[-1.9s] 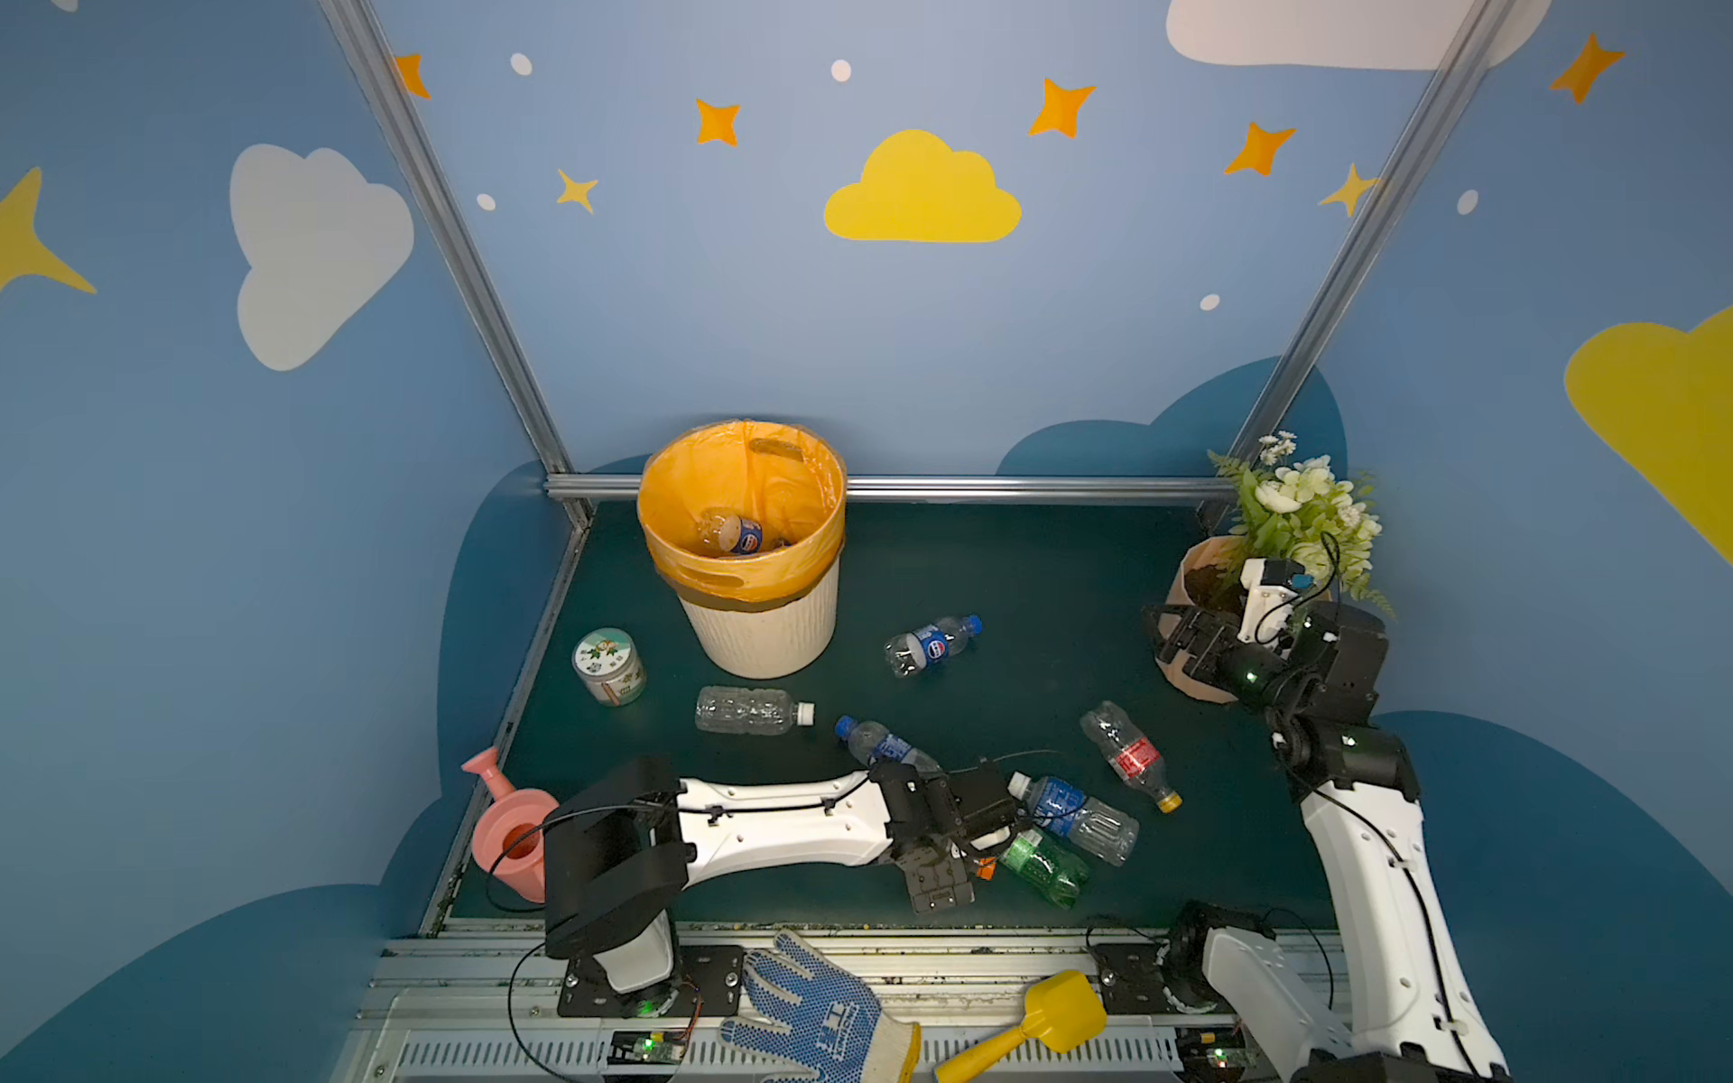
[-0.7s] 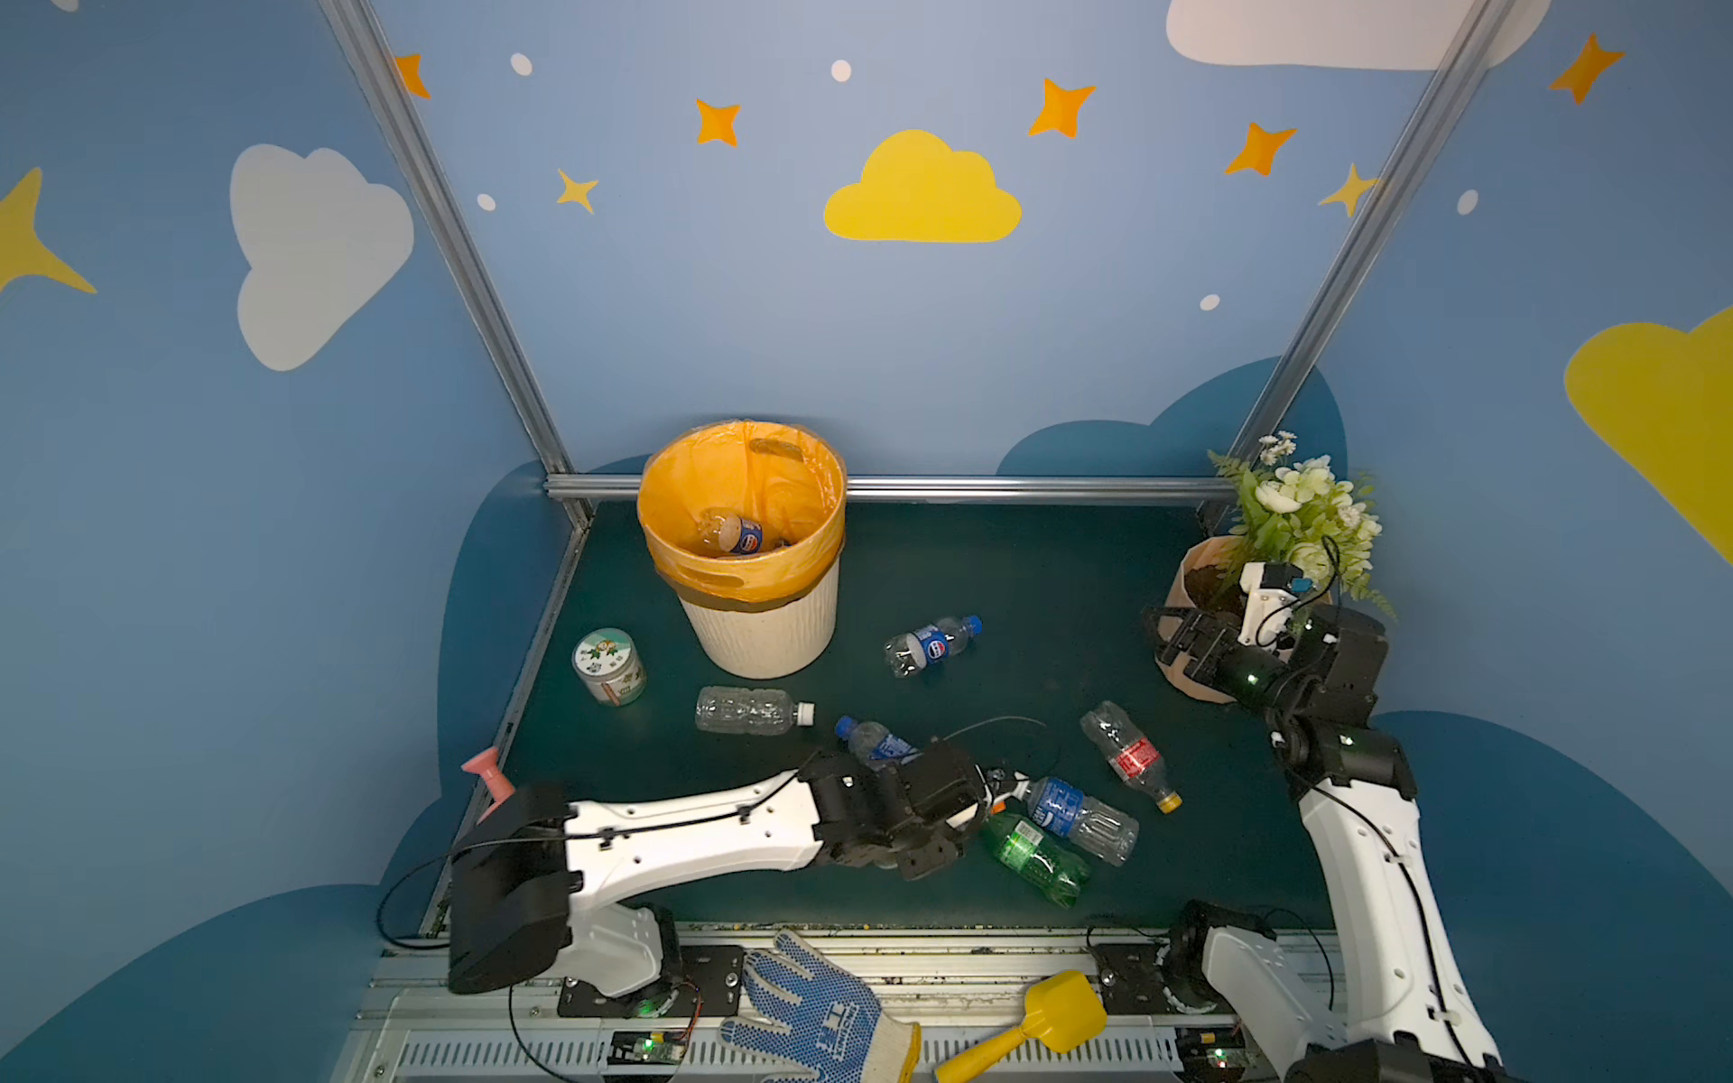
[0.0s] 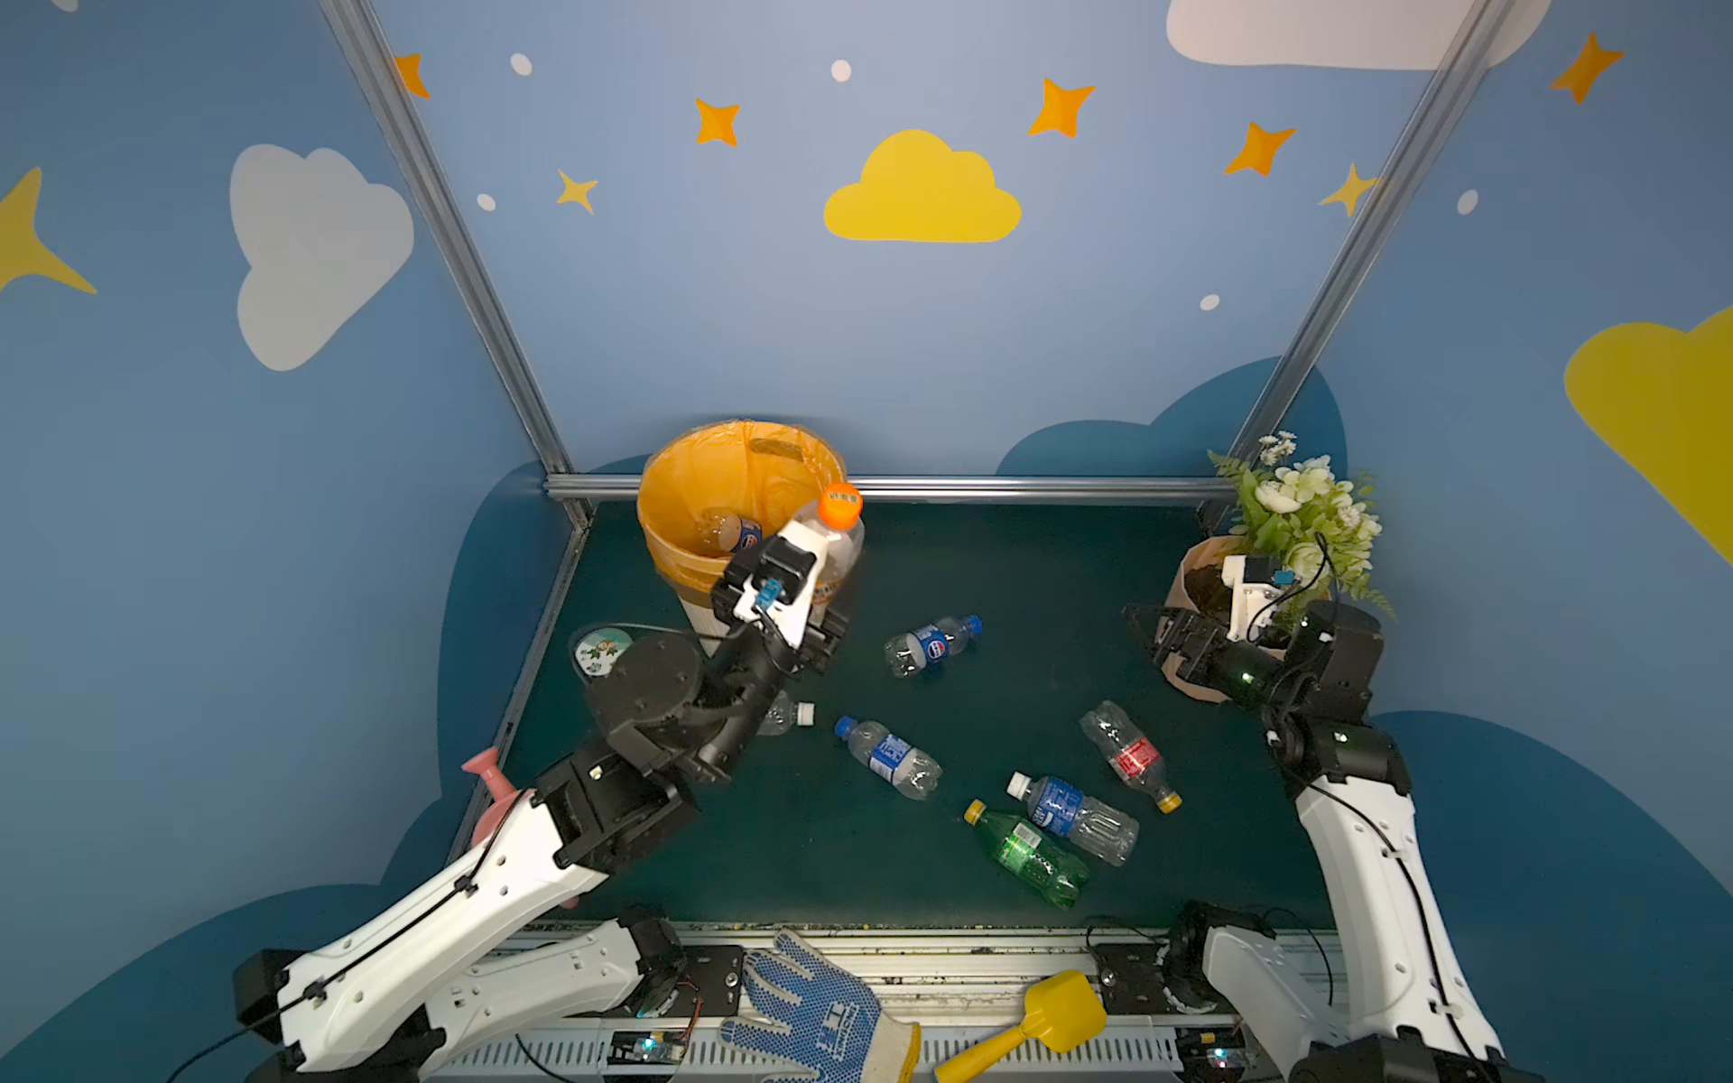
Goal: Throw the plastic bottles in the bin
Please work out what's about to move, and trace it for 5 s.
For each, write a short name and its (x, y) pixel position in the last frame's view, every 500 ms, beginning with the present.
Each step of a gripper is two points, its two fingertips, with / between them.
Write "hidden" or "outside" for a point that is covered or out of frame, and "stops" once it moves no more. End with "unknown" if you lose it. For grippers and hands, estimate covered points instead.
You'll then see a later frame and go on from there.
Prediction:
orange-capped bottle: (820, 550) (745, 531) hidden (769, 531) stops
green bottle: (1032, 856) (1032, 856) (1032, 856) (1032, 856) (1032, 856) (1032, 856) (1032, 856) (1032, 856) (1032, 853) (1032, 807) (915, 615)
left gripper: (788, 566)/(845, 598) (707, 449)/(780, 433) (732, 466)/(831, 468) (830, 630)/(911, 655) (996, 764)/(1009, 835) (1037, 809)/(1026, 888) (1045, 823)/(1025, 901) (1045, 828)/(1021, 902) (1043, 831)/(1018, 891) (1024, 780)/(1024, 837) (882, 620)/(926, 667)
right gripper: (1126, 609)/(1148, 658) (1124, 615)/(1145, 663) (1129, 621)/(1148, 669) (1128, 630)/(1144, 677) (1149, 626)/(1162, 677) stops

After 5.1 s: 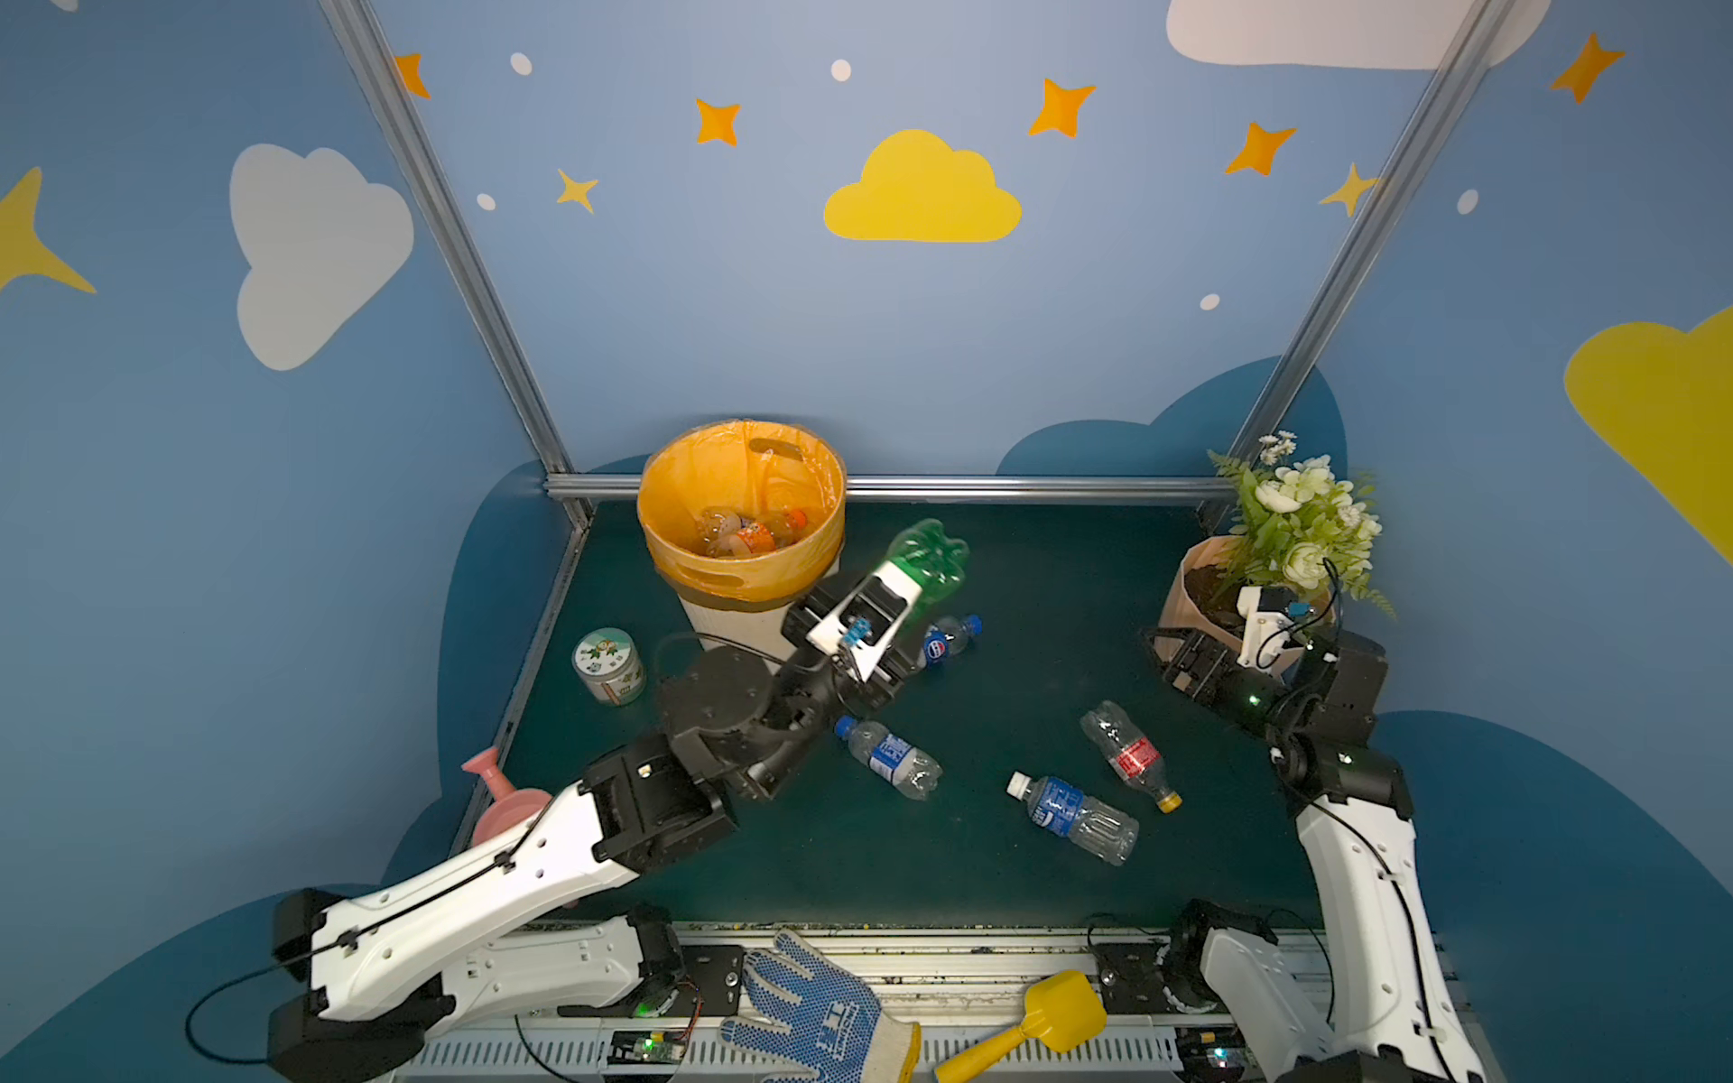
green bottle: (899, 590) (745, 460) hidden (761, 517) stops
red-label bottle with yellow cap: (1129, 755) (1129, 755) (1129, 755) (1129, 755) (1129, 755) (1129, 755) (1128, 755) (1121, 754) (1118, 750) (1109, 646) (1038, 501)
left gripper: (864, 598)/(913, 644) (718, 449)/(777, 436) (743, 495)/(827, 495) (753, 577)/(840, 577) (717, 621)/(798, 613) (676, 637)/(749, 617) (662, 643)/(732, 616) (657, 648)/(725, 621) (653, 653)/(720, 625) (644, 662)/(709, 632) (642, 683)/(707, 659)
right gripper: (1145, 631)/(1162, 682) (1121, 639)/(1143, 685) (1126, 650)/(1140, 695) (1124, 668)/(1133, 709) (1112, 684)/(1130, 724) (1100, 707)/(1138, 728) (1093, 730)/(1139, 726) (1091, 736)/(1135, 725) (1091, 731)/(1135, 723) (1087, 623)/(1123, 639) (1018, 477)/(1047, 525)

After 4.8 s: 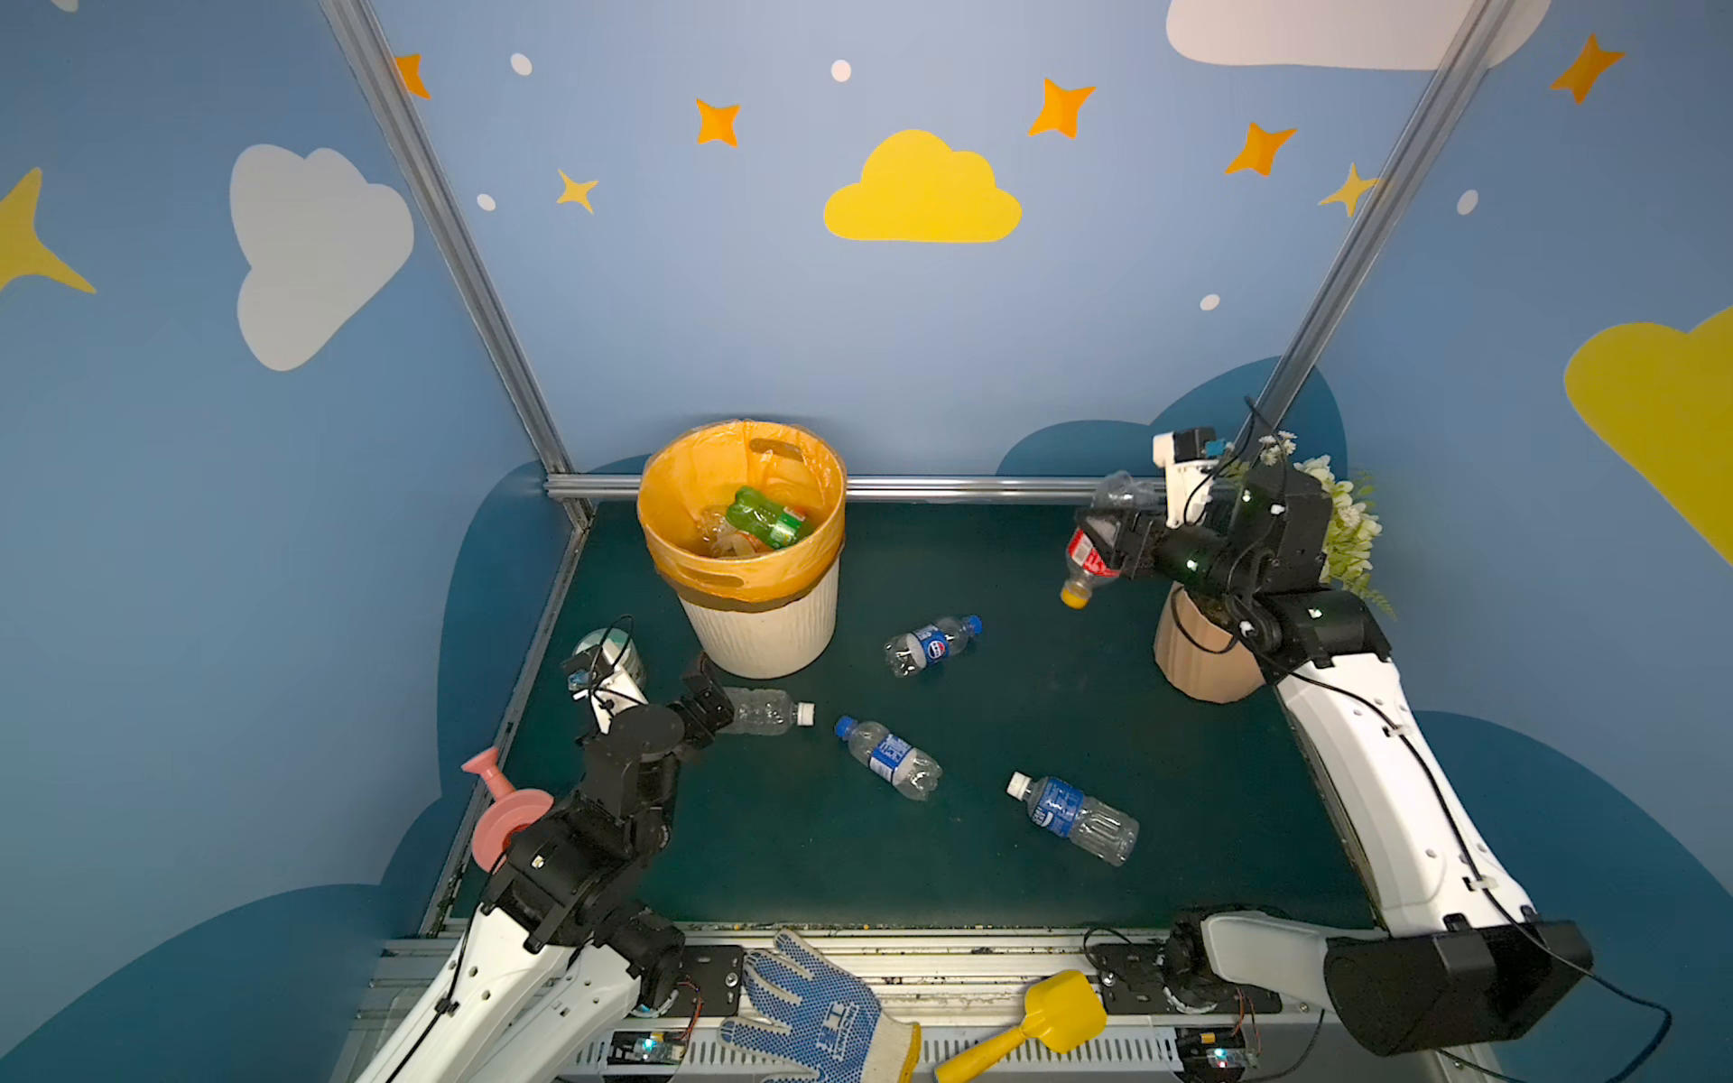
green bottle: (761, 517) (761, 517) (768, 517) (789, 505) stops
red-label bottle with yellow cap: (1099, 539) (914, 425) hidden hidden hidden hidden hidden hidden hidden hidden hidden
blue-label bottle with white cap: (1075, 818) (1075, 818) (1075, 818) (1075, 818) (1075, 818) (1075, 818) (1075, 818) (1066, 811) (1027, 783) (1019, 773) (1014, 777)
left gripper: (639, 680)/(704, 653) (649, 690)/(714, 671) (646, 695)/(711, 675) (678, 682)/(743, 672) (721, 677)/(786, 682) (741, 676)/(806, 684) (739, 676)/(804, 680) (733, 680)/(797, 682) (727, 682)/(789, 682) (721, 682)/(783, 680) (711, 686)/(773, 678)
right gripper: (1080, 517)/(1108, 560) (891, 395)/(925, 453) (820, 413)/(848, 464) (945, 486)/(974, 540) (1011, 595)/(1035, 642) (1041, 699)/(1063, 739) (1082, 759)/(1099, 811) (1091, 774)/(1109, 837) (1043, 750)/(1065, 813) (1031, 738)/(1043, 788) (1035, 751)/(1027, 796)

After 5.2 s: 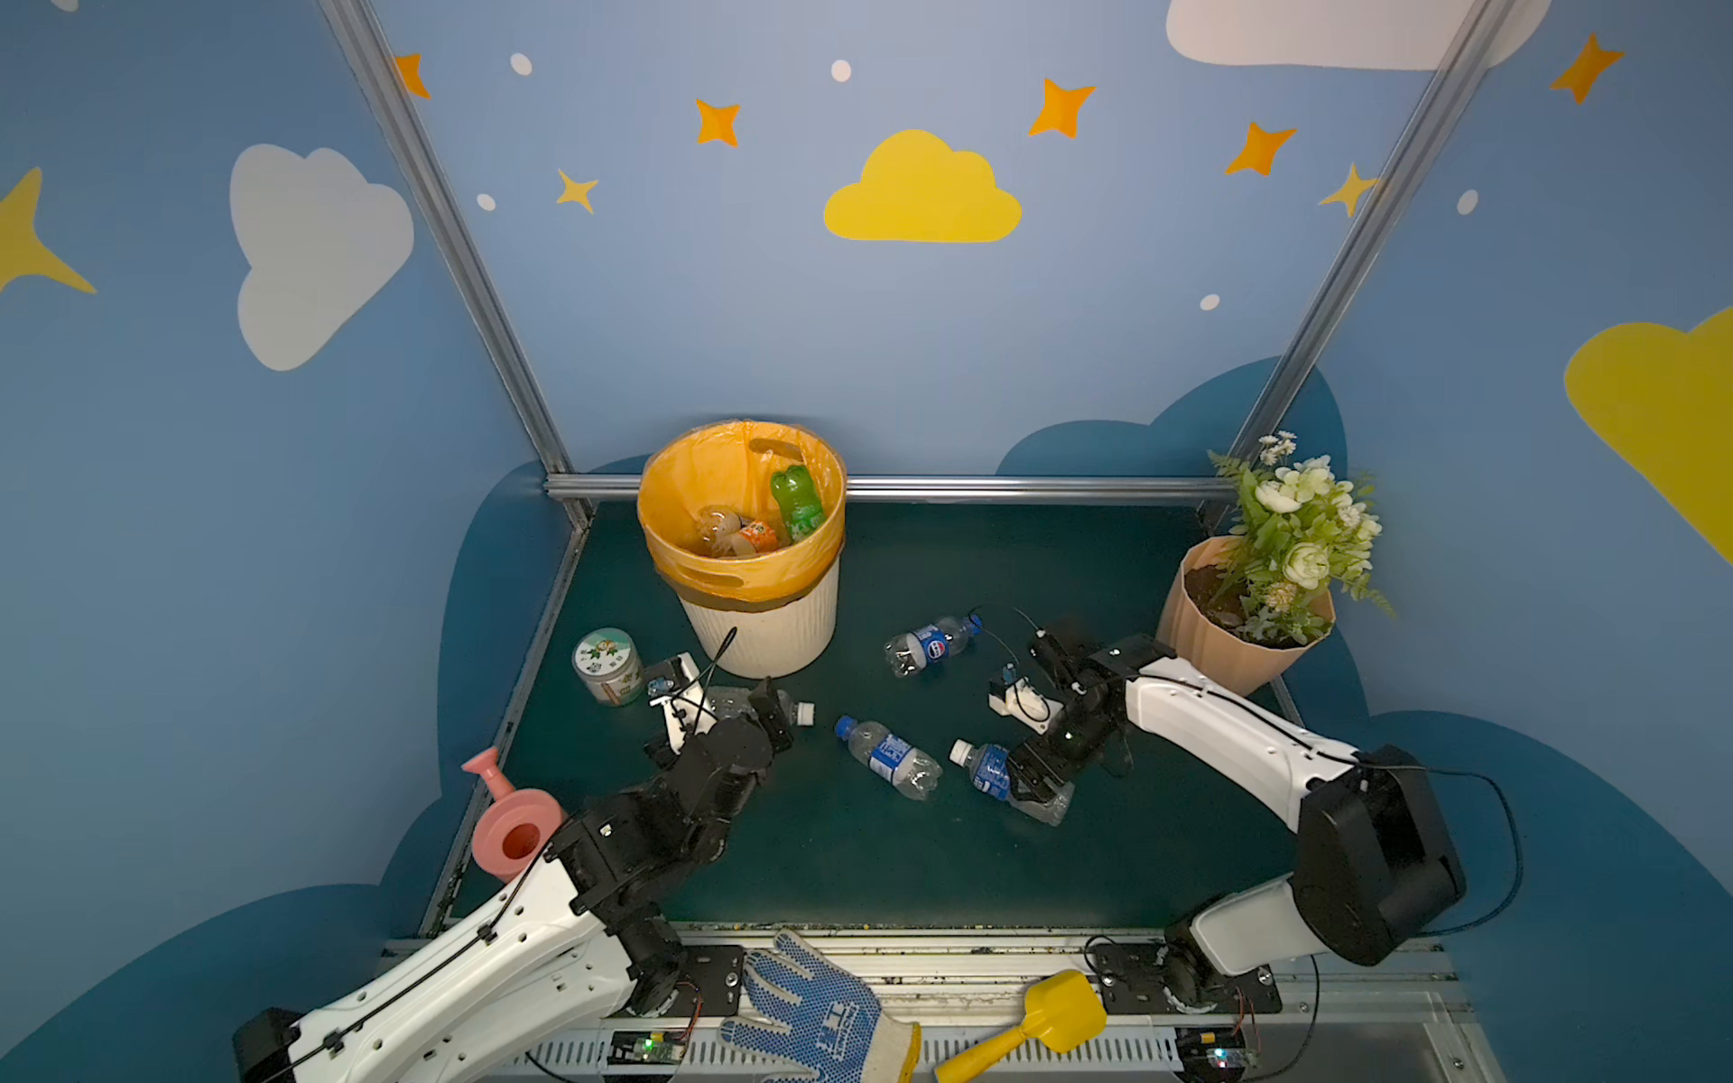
blue-label bottle with white cap: (1013, 780) (1013, 776) (1016, 733) (1014, 592) (933, 485) (755, 525) (761, 539) stops
left gripper: (707, 688)/(769, 677) (703, 689)/(765, 677) (693, 694)/(756, 679) (671, 704)/(733, 686) (655, 708)/(717, 691) (666, 699)/(728, 693) (701, 688)/(769, 690) (693, 689)/(758, 688) (685, 690)/(747, 685) (666, 705)/(726, 690) (653, 713)/(713, 694)
right gripper: (1037, 758)/(1021, 801) (1037, 762)/(1013, 802) (1039, 728)/(1012, 762) (1015, 604)/(1016, 647) (920, 482)/(962, 535) (796, 463)/(834, 498) (937, 479)/(986, 444) (923, 596)/(961, 597) (910, 712)/(937, 750) (908, 733)/(900, 768) (908, 740)/(880, 771)

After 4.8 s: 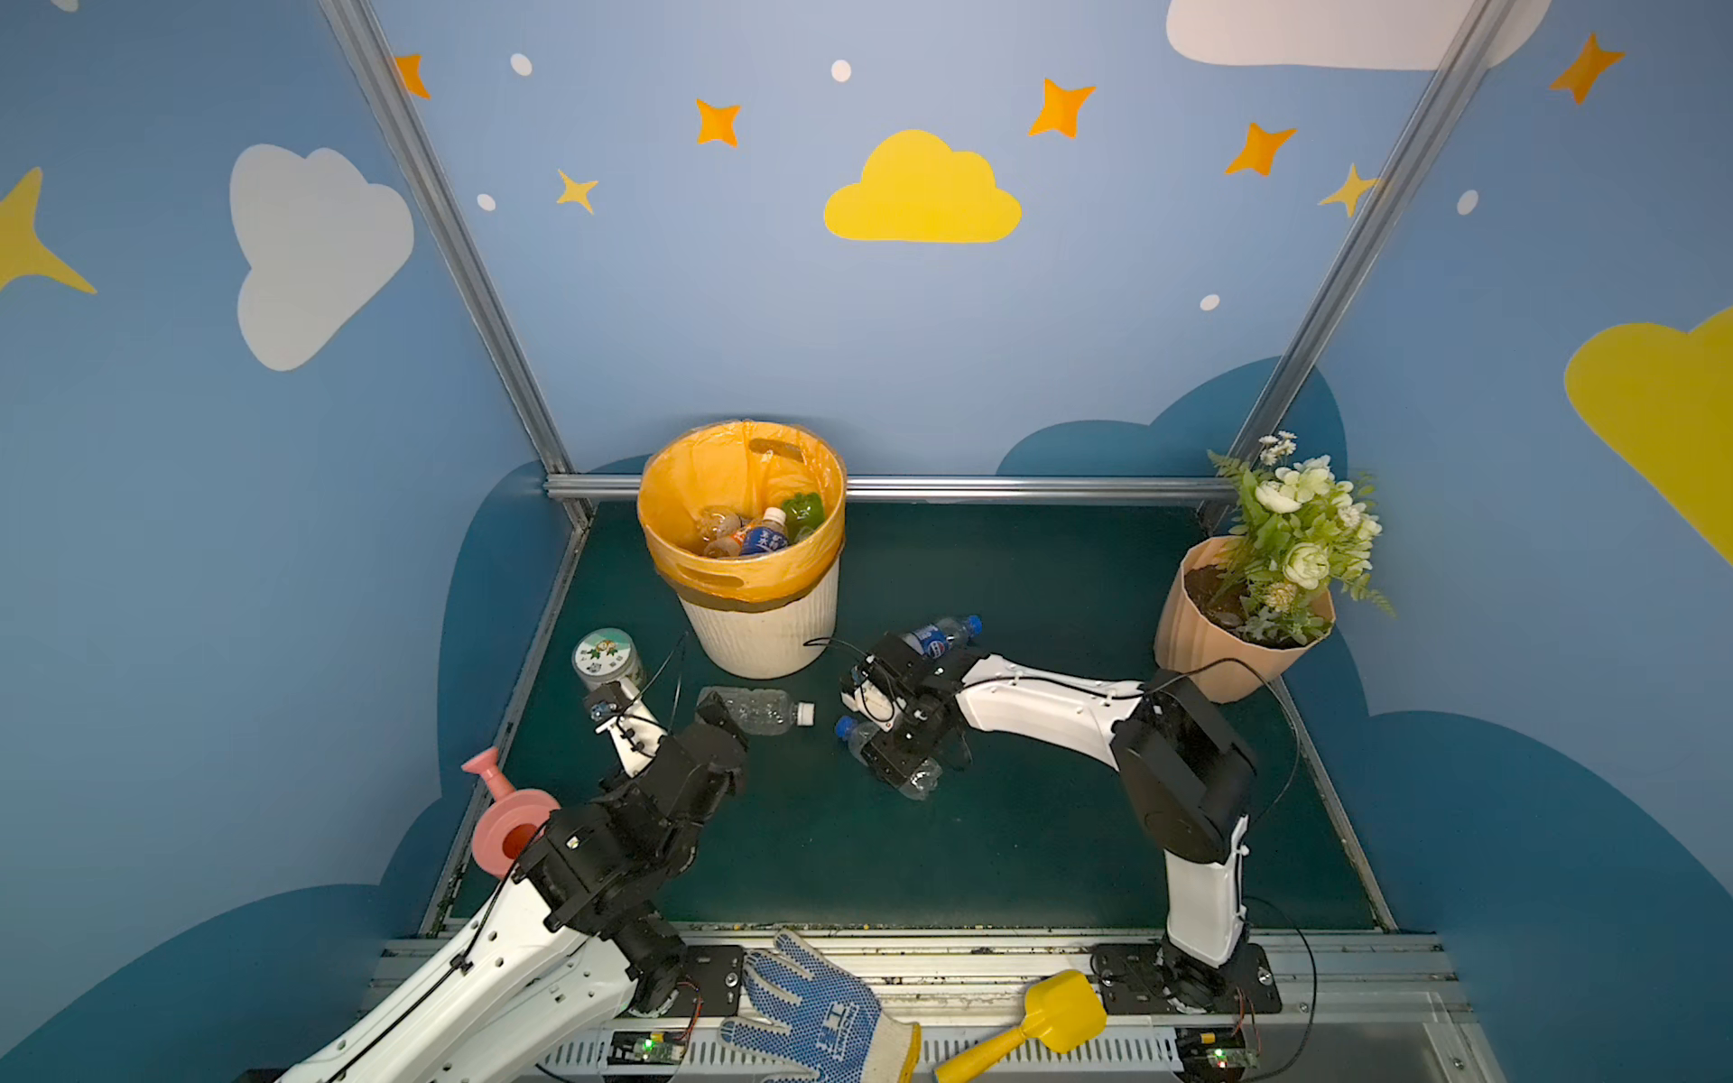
blue-label bottle with blue cap: (891, 758) (893, 745) (929, 623) (850, 507) (759, 478) (728, 498) stops
left gripper: (655, 712)/(715, 693) (650, 715)/(710, 696) (648, 721)/(705, 704) (654, 720)/(711, 705) (661, 715)/(719, 703) (714, 696)/(772, 698) (811, 665)/(864, 692) (906, 635)/(949, 694) (920, 623)/(961, 680) stops
right gripper: (907, 745)/(880, 777) (910, 734)/(880, 764) (922, 631)/(943, 673) (827, 507)/(870, 551) (827, 435)/(877, 486) (931, 478)/(974, 532) (1022, 578)/(1049, 627) (1092, 644)/(1106, 693) (1107, 648)/(1119, 696) (1118, 651)/(1129, 699) (1124, 652)/(1135, 701)

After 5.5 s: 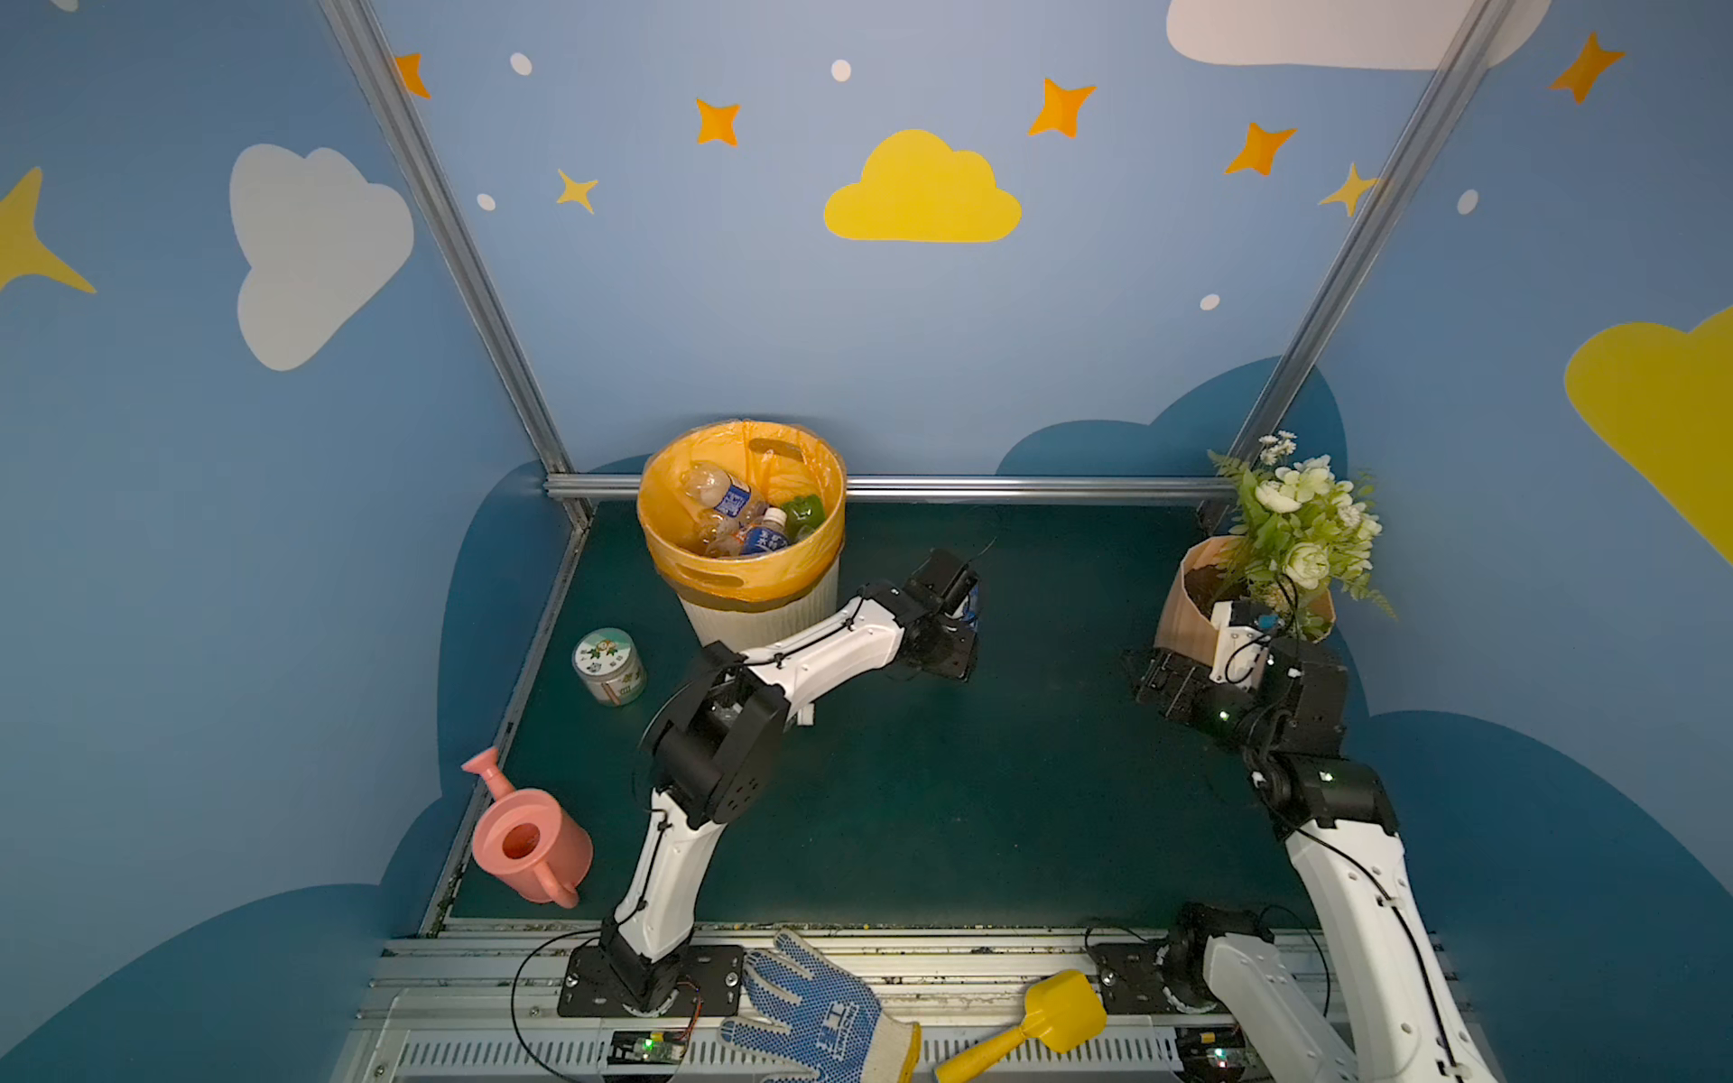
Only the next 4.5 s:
blue-capped Pepsi bottle: (959, 620) (965, 588) (880, 520) (798, 475) (789, 492) stops
left gripper: (931, 623)/(972, 661) (940, 604)/(978, 635) (855, 562)/(907, 579) (766, 520)/(833, 525) (726, 536)/(797, 535) (661, 632)/(726, 613) (636, 713)/(686, 671) (689, 735)/(720, 677) (716, 744)/(738, 679) (735, 745)/(749, 682)

